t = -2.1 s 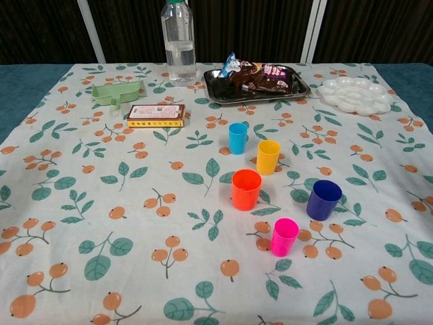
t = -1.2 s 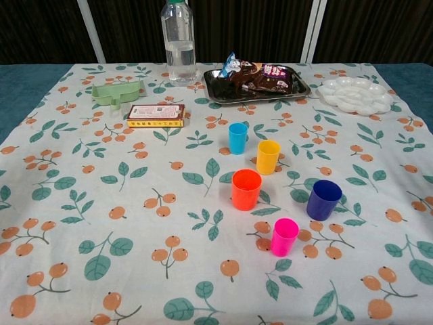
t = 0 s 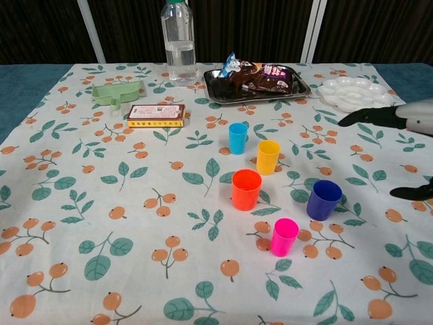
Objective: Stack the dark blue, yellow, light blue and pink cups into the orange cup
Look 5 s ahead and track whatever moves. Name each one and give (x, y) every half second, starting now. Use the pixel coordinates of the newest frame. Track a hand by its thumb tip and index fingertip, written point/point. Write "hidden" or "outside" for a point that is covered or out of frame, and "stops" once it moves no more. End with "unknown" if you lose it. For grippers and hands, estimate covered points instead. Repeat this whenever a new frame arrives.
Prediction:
dark blue cup: (324, 200) (324, 200) (324, 200) (324, 200) (324, 199) (325, 199) (325, 200) (312, 179) (293, 144) (249, 153) (243, 159)
five-fingered robot hand: (391, 193)/(340, 124) (353, 204)/(310, 153) (342, 204)/(310, 166) (334, 204)/(309, 174) (331, 204)/(309, 178) (333, 205)/(313, 181) (333, 206)/(317, 182) (322, 185)/(305, 161) (303, 148)/(284, 125) (258, 157)/(241, 132) (250, 163)/(235, 139)

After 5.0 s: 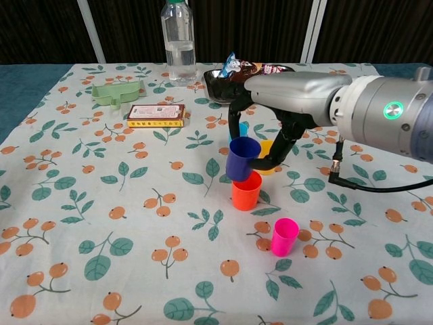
dark blue cup: (243, 159) (251, 166) (248, 180) (246, 188) stops
yellow cup: (268, 157) (268, 157) (268, 157) (268, 157) (268, 157) (268, 157) (268, 157) (268, 158) (268, 153) (261, 146) (250, 142)
five-fingered robot hand: (250, 163)/(235, 139) (258, 171)/(243, 147) (262, 178)/(239, 142) (269, 167)/(242, 126) (274, 156)/(253, 122) (276, 155)/(260, 129) (273, 157)/(260, 136) (272, 159)/(263, 140) (272, 154)/(263, 136) (266, 147)/(256, 128) (258, 144)/(243, 122)

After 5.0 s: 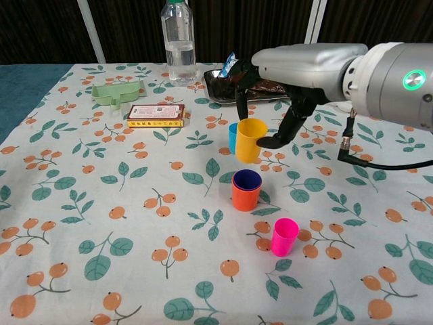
yellow cup: (250, 140) (251, 159) (251, 173) (246, 187) stops
five-fingered robot hand: (258, 142)/(244, 121) (258, 162)/(243, 140) (259, 174)/(241, 145) (258, 177)/(228, 128) (259, 148)/(238, 110) (251, 140)/(239, 113) (242, 140)/(233, 119) (237, 138)/(231, 122) (235, 137)/(231, 123) (234, 138)/(230, 125) (231, 137)/(228, 124)

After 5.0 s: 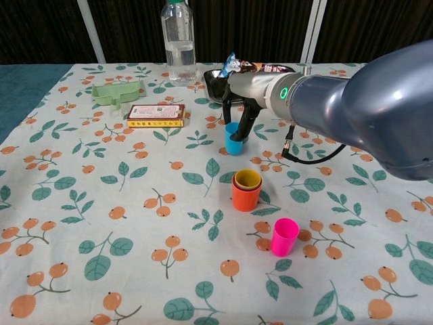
light blue cup: (234, 138) (228, 128) (244, 131) (257, 150) (251, 163) (250, 170) (246, 186) stops
five-fingered robot hand: (231, 137)/(227, 124) (226, 128)/(220, 112) (245, 132)/(234, 113) (259, 152)/(247, 132) (253, 167)/(242, 147) (253, 173)/(240, 151) (269, 184)/(239, 143) (317, 178)/(276, 123) (351, 219)/(304, 152) (328, 248)/(287, 186) (307, 250)/(279, 206)

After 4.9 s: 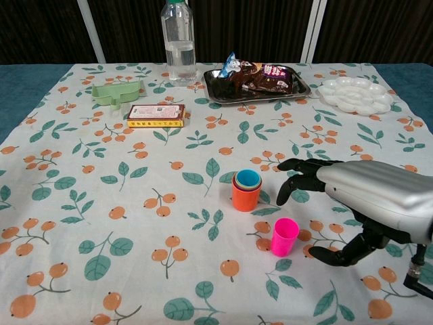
pink cup: (284, 237) (284, 237) (284, 237) (285, 238) (288, 217) (272, 161) (253, 154) (254, 164) (256, 181) (254, 186) (254, 186)
five-fingered robot hand: (310, 251)/(279, 204) (298, 248)/(276, 214) (293, 245)/(277, 217) (290, 245)/(278, 220) (293, 223)/(281, 199) (276, 165)/(264, 143) (256, 155)/(246, 137) (257, 166)/(246, 147) (260, 183)/(248, 165) (280, 169)/(248, 108) outside

